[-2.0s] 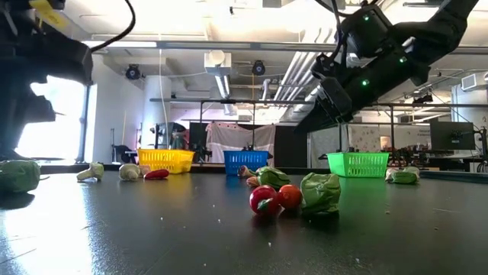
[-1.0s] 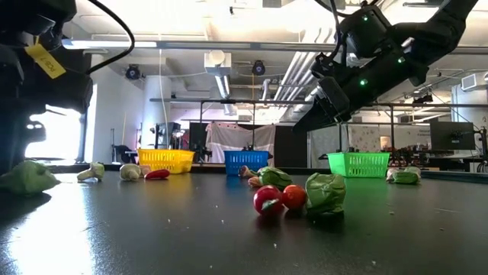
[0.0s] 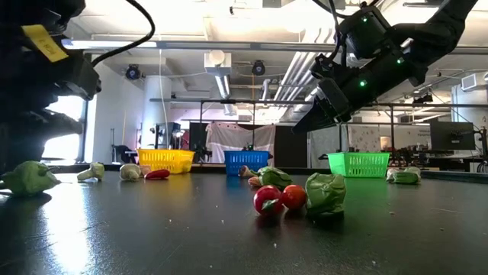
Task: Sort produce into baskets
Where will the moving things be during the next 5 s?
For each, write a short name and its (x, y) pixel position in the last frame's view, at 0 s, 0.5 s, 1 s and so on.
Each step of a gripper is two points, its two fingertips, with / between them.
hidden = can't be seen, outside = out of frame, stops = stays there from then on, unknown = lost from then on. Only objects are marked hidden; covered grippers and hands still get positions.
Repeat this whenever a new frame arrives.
slender green pepper: hidden (79, 179) (144, 144) (170, 131) hidden hidden hidden hidden hidden hidden hidden
left gripper: (27, 183)/(8, 183) (54, 183)/(42, 183) (133, 147)/(128, 145) (164, 134)/(161, 132) (168, 139)/(164, 137) (169, 147)/(163, 146) (170, 155)/(162, 155) (177, 155)/(167, 155) (183, 136)/(178, 135) (184, 113)/(181, 112) (183, 108)/(181, 107)
right gripper: (292, 131)/(294, 129) (293, 131)/(295, 129) (293, 131)/(295, 129) (294, 131)/(296, 129) (295, 130)/(297, 128) (296, 129)/(298, 126) (296, 127)/(299, 125) (293, 126)/(296, 124) (287, 122)/(290, 120) (280, 125)/(283, 122) (276, 143)/(281, 140)

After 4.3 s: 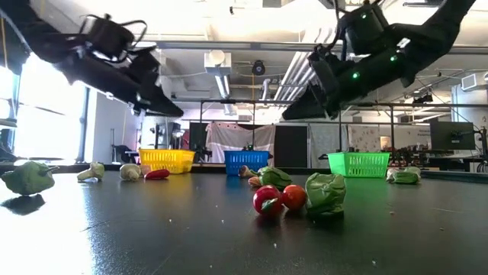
green leafy vegetable: (274, 178) (274, 178) (274, 178) (274, 178) (273, 178) (271, 162) (262, 137) (254, 133) (250, 141) hidden hidden
left gripper: (184, 115)/(181, 114) (184, 110)/(181, 109) (183, 105)/(181, 104) stops
right gripper: (282, 118)/(284, 115) (278, 135)/(282, 132) (274, 153)/(280, 150) (270, 171)/(278, 168) (274, 182)/(279, 177) (275, 171)/(278, 165) (263, 143)/(267, 139) (255, 136)/(259, 133) (253, 143)/(257, 140) (251, 149)/(255, 147) (248, 154)/(254, 153)

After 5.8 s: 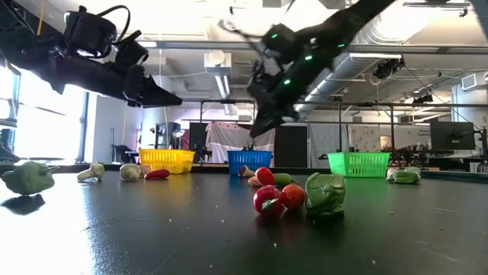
slender green pepper: (278, 180) (278, 180) (277, 180) (276, 179) (267, 171) (236, 135) (218, 111) (217, 111) (217, 109) (207, 121) (180, 134)
left gripper: (182, 103)/(180, 102) (182, 102)/(180, 101) (182, 102)/(180, 101) (182, 102)/(180, 101) (183, 100)/(175, 102) (185, 97)/(154, 113) (203, 107)/(170, 119) (209, 102)/(183, 119) (211, 110)/(206, 115) (205, 121)/(201, 123) (181, 134)/(177, 135)
right gripper: (249, 137)/(255, 135) (281, 141)/(288, 138) (287, 168)/(292, 165) (279, 185)/(284, 181) (271, 177)/(274, 174) (245, 142)/(247, 138) (227, 119)/(229, 115) (226, 118)/(229, 114) (226, 118)/(229, 114) (230, 122)/(239, 123) (231, 124)/(241, 126)

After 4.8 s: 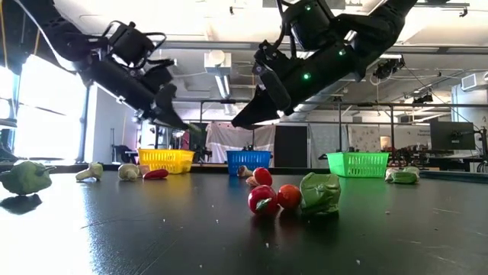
slender green pepper: (191, 127) (165, 144) hidden hidden hidden hidden hidden hidden hidden hidden hidden
left gripper: (190, 127)/(186, 128) (167, 144)/(162, 145) (168, 144)/(159, 144) (176, 133)/(169, 134) (188, 116)/(183, 117) (190, 110)/(186, 111) (192, 106)/(188, 107) stops
right gripper: (231, 124)/(241, 126) (232, 124)/(241, 126) (232, 125)/(241, 126) (244, 121)/(249, 119) (271, 112)/(266, 103) (407, 145)/(405, 137) (486, 167)/(486, 160) (468, 167)/(469, 160) (419, 156)/(421, 151) (369, 144)/(373, 141) (348, 141)/(352, 139)

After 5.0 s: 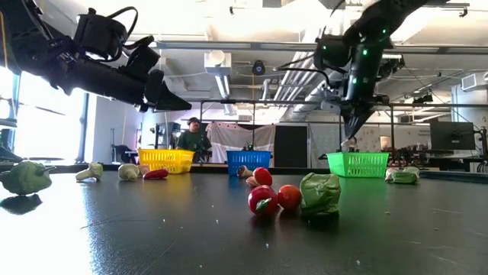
right gripper: (348, 141)/(352, 139) (352, 147)/(356, 146) (348, 158)/(358, 158) (332, 148)/(341, 148) (316, 139)/(324, 138) (300, 129)/(307, 128) (279, 115)/(283, 114) (277, 108)/(278, 103) (283, 128)/(279, 121) (278, 122)/(271, 112) (273, 115)/(263, 102)

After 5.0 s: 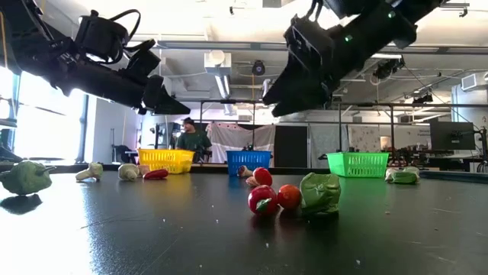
red-capped mushroom: (260, 178) (260, 178) (260, 179) (272, 152) (335, 123) (353, 150) hidden hidden hidden hidden hidden
left gripper: (191, 111)/(188, 112) (191, 111)/(188, 112) (191, 111)/(188, 112) (191, 112)/(188, 112) (191, 112)/(188, 112) (191, 112)/(188, 112) (191, 112)/(188, 113) (191, 113)/(188, 114) (189, 120)/(185, 121) (186, 127)/(183, 128) (184, 131)/(181, 132)
right gripper: (273, 115)/(263, 102) (264, 144)/(258, 134) (256, 172)/(252, 166) (267, 152)/(266, 148) (331, 124)/(335, 121) (345, 148)/(350, 146) (333, 135)/(338, 133) (320, 122)/(325, 120) (300, 133)/(314, 130) (280, 143)/(303, 141) (276, 167)/(310, 168)

